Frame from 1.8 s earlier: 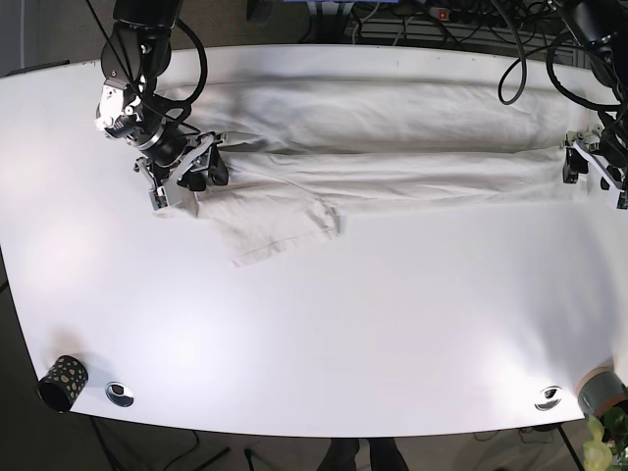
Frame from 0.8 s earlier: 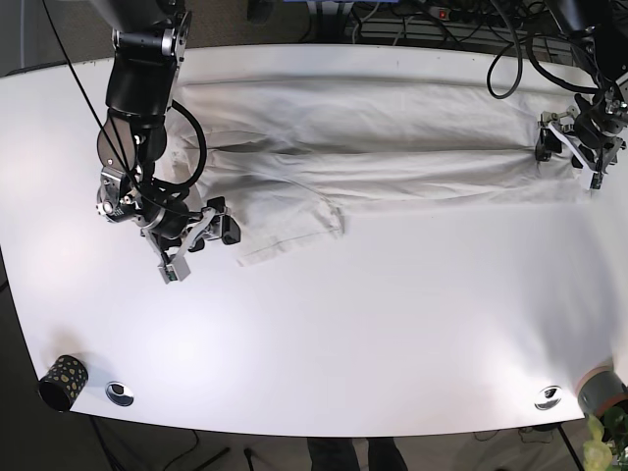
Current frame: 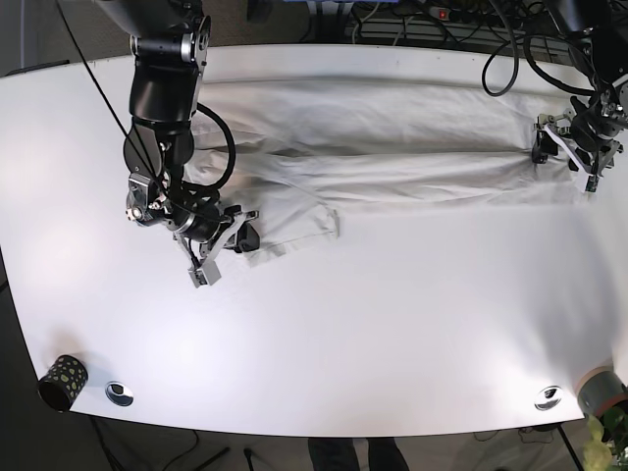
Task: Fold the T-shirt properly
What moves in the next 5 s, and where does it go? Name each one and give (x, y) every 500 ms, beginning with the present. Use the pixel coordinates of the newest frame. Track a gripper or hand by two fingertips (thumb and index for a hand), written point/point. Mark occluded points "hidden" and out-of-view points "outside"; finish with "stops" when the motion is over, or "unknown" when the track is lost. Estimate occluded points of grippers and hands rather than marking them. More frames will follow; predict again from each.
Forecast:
robot's right gripper: (251, 244)/(247, 245) (225, 217)/(220, 219) (233, 234)/(200, 242) (241, 246)/(212, 249) (244, 252)/(238, 252) (231, 246)/(230, 246) (222, 200)/(221, 200) (216, 151)/(216, 151) (199, 132)/(189, 132) (215, 147)/(178, 150) (246, 144)/(212, 148)

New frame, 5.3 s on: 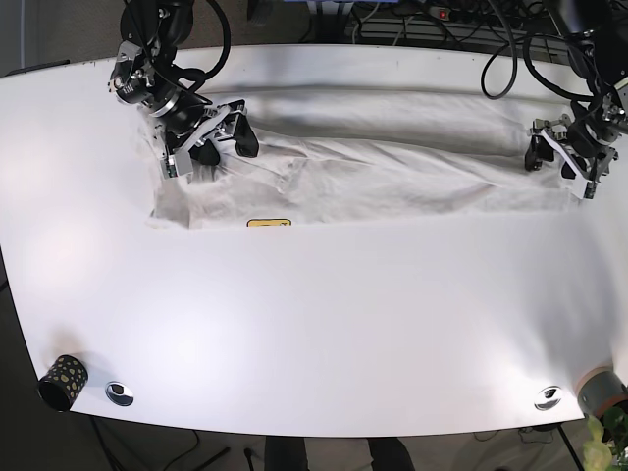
white T-shirt: (353, 155) (353, 155) (353, 155) (353, 155) (353, 155) (354, 156) (355, 158) (355, 158) (355, 158) (345, 161) (324, 165)
robot's left gripper: (564, 178)/(532, 169) (608, 169)/(574, 169) (589, 159)/(558, 162) (577, 157)/(569, 158) (534, 187)/(526, 182) (565, 200)/(530, 186) (593, 158)/(566, 162) (583, 163)/(557, 167) (557, 173)/(543, 174) (556, 181)/(551, 180) (466, 189)/(461, 185)

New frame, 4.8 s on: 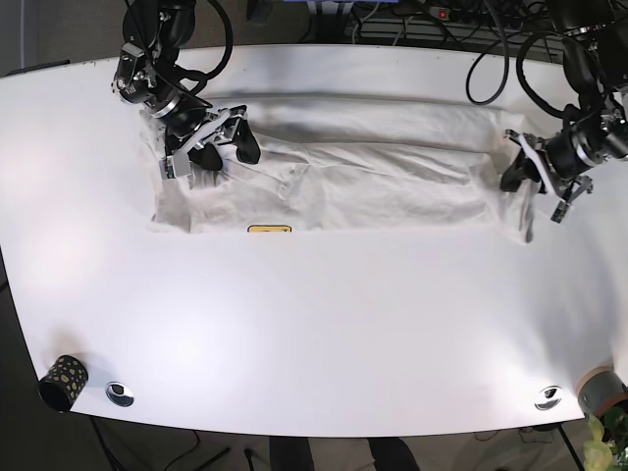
white T-shirt: (336, 165) (307, 165) (307, 166) (308, 167) (308, 167) (308, 167) (308, 167) (309, 167) (311, 167) (288, 173) (259, 180)
robot's left gripper: (514, 193)/(509, 190) (416, 194)/(410, 190) (417, 201)/(398, 190) (352, 207)/(325, 185) (389, 218)/(361, 195) (472, 189)/(455, 177) (453, 175)/(445, 170) (457, 171)/(449, 166) (458, 171)/(450, 166) (439, 173)/(431, 167) (378, 176)/(371, 169)
robot's right gripper: (247, 156)/(214, 159) (248, 158)/(215, 160) (247, 158)/(215, 160) (248, 159)/(216, 162) (248, 161)/(215, 164) (208, 179)/(176, 177) (146, 199)/(122, 190) (175, 192)/(153, 183) (215, 187)/(191, 181) (200, 183)/(196, 182) (172, 199)/(166, 199)

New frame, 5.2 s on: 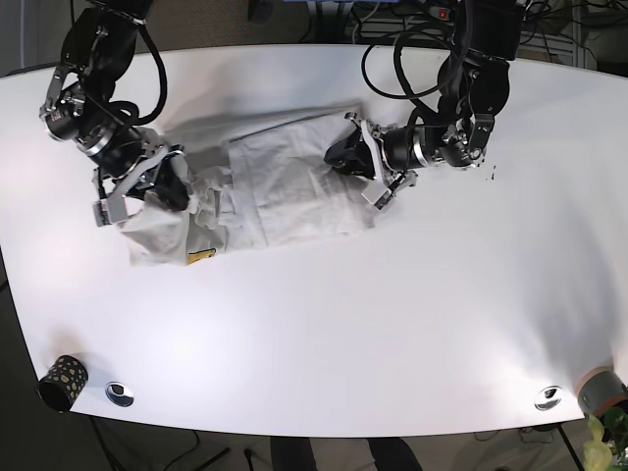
white T-shirt: (247, 184) (258, 184) (269, 184) (277, 183) (276, 182) (276, 181) (276, 180) (276, 180) (276, 180) (283, 189) (312, 197)
robot's left gripper: (344, 167)/(337, 161) (312, 159)/(305, 153) (314, 160)/(307, 154) (328, 171)/(320, 165) (404, 188)/(396, 182) (456, 218)/(447, 211) (350, 232)/(342, 223) (273, 170)/(267, 160) (296, 146)/(290, 136) (332, 170)/(326, 161) (392, 217)/(386, 208)
robot's right gripper: (178, 206)/(172, 207) (252, 206)/(247, 209) (300, 193)/(270, 211) (305, 200)/(265, 224) (292, 170)/(256, 190) (362, 116)/(332, 140) (262, 192)/(226, 209) (203, 253)/(192, 255) (242, 260)/(232, 262) (226, 239)/(216, 240) (240, 209)/(230, 212)

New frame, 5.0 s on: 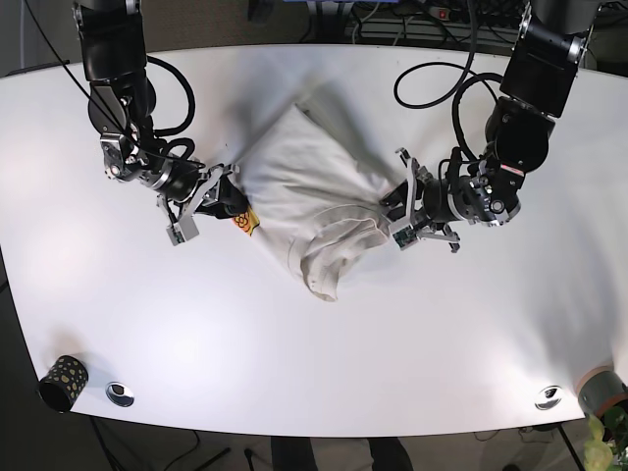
white T-shirt: (312, 197) (331, 194) (347, 193) (355, 201) (363, 208) (373, 210) (381, 211) (387, 210) (420, 214) (512, 205) (576, 189)
black camera: hidden hidden hidden hidden (250, 459) (256, 448) (266, 439) (278, 435) stops
hand on the left: outside outside outside outside (229, 451)/(268, 429) (233, 441)/(275, 423) (241, 426)/(287, 418) (253, 413)/(299, 416) stops
hand on the right: outside outside outside outside outside outside (308, 467)/(293, 452) (321, 465)/(306, 444) (321, 464)/(307, 442) (318, 461)/(306, 441) (315, 458)/(305, 439)
robot's left gripper: (392, 217)/(386, 208) (415, 253)/(409, 244) (383, 221)/(376, 211) (358, 174)/(351, 165) (405, 207)/(398, 199) (405, 237)/(396, 229) (387, 254)/(360, 238) (382, 236)/(356, 221) (411, 222)/(384, 210) (546, 207)/(521, 201) outside/(612, 170)
robot's right gripper: (240, 209)/(230, 212) (288, 180)/(278, 185) (316, 227)/(306, 233) (298, 256)/(287, 259) (264, 249)/(254, 253) (285, 165)/(275, 169) (356, 136)/(346, 141) (315, 158)/(305, 164) (283, 169)/(272, 173) (279, 181)/(267, 186) (278, 182)/(267, 187)

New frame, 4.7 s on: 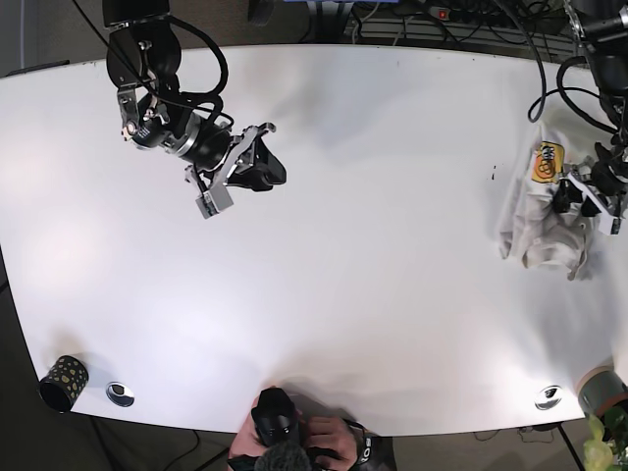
white T-shirt: (559, 198) (588, 182) (616, 166) (622, 163) stops
robot's left gripper: (583, 197)/(558, 192) outside/(626, 163) outside/(624, 193) (556, 231)/(528, 220) (568, 240)/(538, 230) (520, 222)/(487, 215) (492, 108)/(457, 100) (487, 17)/(452, 11) outside outside outside
robot's right gripper: (277, 182)/(266, 187) (278, 182)/(266, 187) (265, 185)/(254, 191) (248, 193)/(236, 198) (260, 190)/(247, 196) (238, 203)/(223, 208) (214, 115)/(200, 119) (208, 27)/(194, 31) outside outside outside

